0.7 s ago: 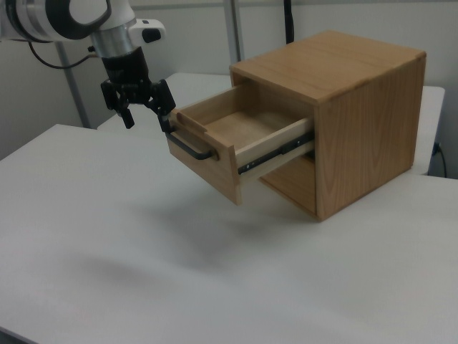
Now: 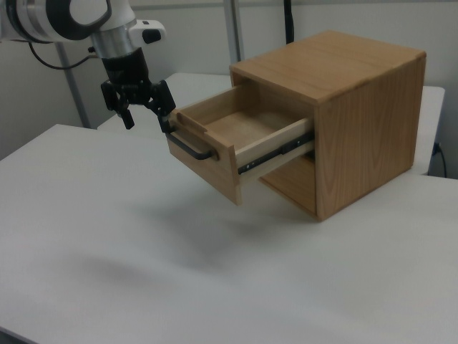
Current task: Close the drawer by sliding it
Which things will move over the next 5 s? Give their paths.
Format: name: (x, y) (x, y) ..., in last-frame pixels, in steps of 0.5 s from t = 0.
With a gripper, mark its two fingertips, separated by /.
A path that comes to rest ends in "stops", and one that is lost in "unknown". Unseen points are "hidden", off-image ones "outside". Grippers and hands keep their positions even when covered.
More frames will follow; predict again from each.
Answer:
wooden drawer with black handle: (240, 138) (240, 138) (246, 135) (263, 128) (282, 120) (303, 108) (311, 104) stops
gripper: (165, 130)/(132, 128) (162, 139)/(129, 136) (172, 152)/(156, 144) (184, 150)/(182, 148) (225, 140)/(223, 139) (256, 119)/(254, 118) (262, 120)/(260, 119) (219, 132)/(217, 130) (146, 135)/(143, 134) (151, 142)/(142, 141) (165, 140)/(134, 139)

